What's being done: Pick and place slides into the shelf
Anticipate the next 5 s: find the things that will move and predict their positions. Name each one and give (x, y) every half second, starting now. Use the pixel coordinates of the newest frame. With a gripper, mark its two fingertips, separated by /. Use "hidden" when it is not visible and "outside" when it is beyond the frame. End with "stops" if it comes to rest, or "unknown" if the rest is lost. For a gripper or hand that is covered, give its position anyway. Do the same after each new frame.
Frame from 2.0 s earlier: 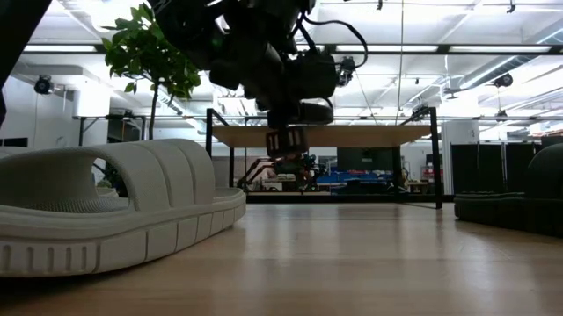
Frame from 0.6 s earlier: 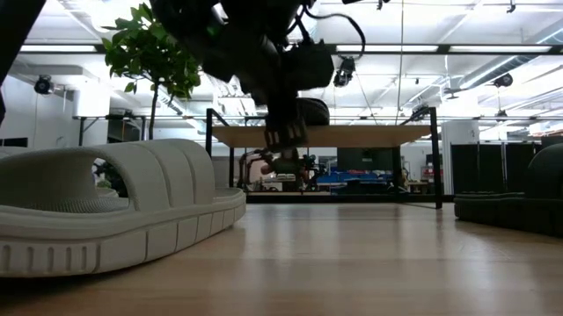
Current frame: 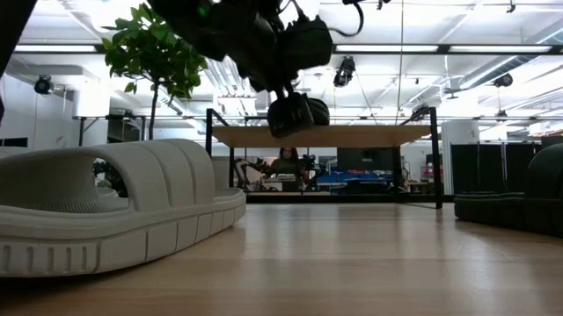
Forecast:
robot's left gripper: (288, 77)/(299, 107) (285, 28)/(302, 56) outside/(284, 15) outside outside stops
robot's right gripper: outside/(343, 2) outside/(342, 2) (343, 12)/(344, 22) (352, 38)/(351, 50) (378, 45)/(373, 62) (423, 63)/(414, 82) (480, 84)/(466, 108) (537, 90)/(513, 117) outside outside outside

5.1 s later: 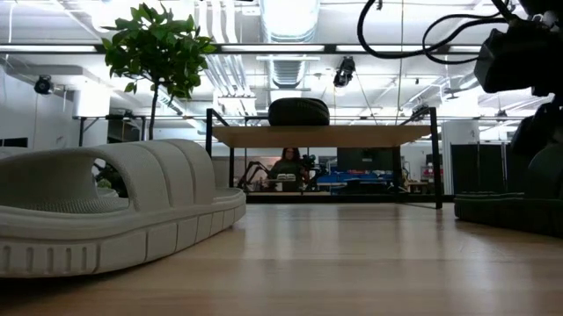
black slide sandal: (530, 197) (530, 197) (528, 195) (521, 186) (507, 170) (480, 146) (428, 103) (378, 65) (347, 41) (317, 18) (317, 12)
robot's left gripper: outside outside outside outside outside outside outside outside/(247, 14) (251, 14)/(250, 51) (269, 33)/(263, 71) (273, 21)/(268, 59)
robot's right gripper: outside outside outside outside (522, 147)/(522, 148) (468, 114)/(467, 115) (407, 78)/(407, 78) (369, 43)/(369, 44) (339, 30)/(339, 30) outside outside

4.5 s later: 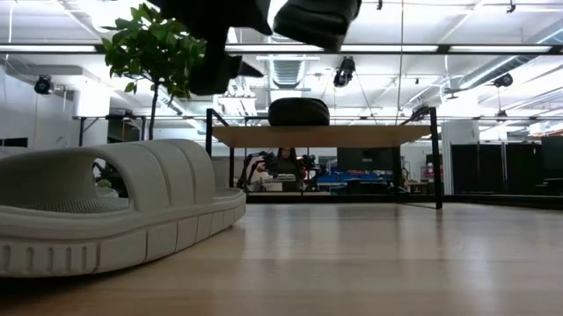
black slide sandal: (317, 18) (317, 12) (318, 6) (329, 1) hidden hidden hidden hidden hidden (312, 0) (280, 10)
robot's left gripper: (269, 33)/(263, 71) (273, 21)/(268, 59) outside/(270, 19) outside outside outside outside outside outside outside outside

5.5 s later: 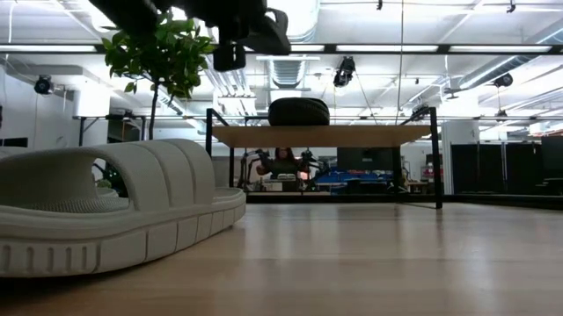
black slide sandal: (259, 28) (248, 51) (245, 66) (244, 79) (248, 88) (248, 98) (246, 102) stops
robot's left gripper: (256, 24)/(256, 27) (246, 44)/(247, 47) (242, 60)/(243, 63) (240, 70)/(241, 72) (246, 64)/(247, 66) (251, 90)/(252, 92) (254, 88)/(255, 91) (251, 93)/(251, 95) (250, 100)/(251, 102) (248, 99)/(249, 102) (256, 86)/(264, 105)

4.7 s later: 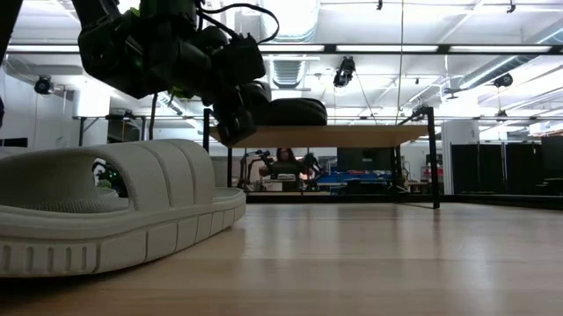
robot's left gripper: (247, 95)/(251, 106) (257, 83)/(267, 105) (260, 75)/(272, 100) (261, 68)/(273, 94) (267, 23)/(279, 52) outside/(262, 7) outside/(246, 21) outside/(218, 25) (197, 5)/(210, 27) stops
robot's right gripper: outside outside outside outside outside/(317, 11) outside/(316, 6) outside/(304, 17) (286, 27)/(282, 56) (253, 25)/(245, 67) (196, 53)/(191, 106) (181, 89)/(178, 142)

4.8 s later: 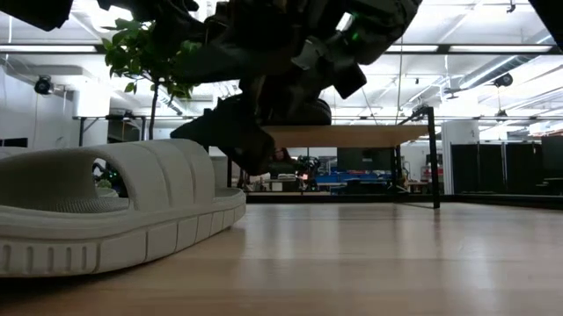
white slide sandal: (116, 207) (116, 208) (115, 208) (115, 208) (115, 208) (113, 206) (118, 203) (144, 197) (181, 187) (226, 143) (278, 77)
robot's right gripper: (179, 84)/(176, 136) (182, 92)/(179, 145) (177, 91)/(176, 147) (163, 129)/(167, 180) (161, 135)/(163, 168) (162, 150)/(162, 154) (167, 162)/(167, 162) (198, 162)/(198, 163) (207, 149)/(207, 149) (258, 123)/(258, 123) (315, 30)/(315, 30)

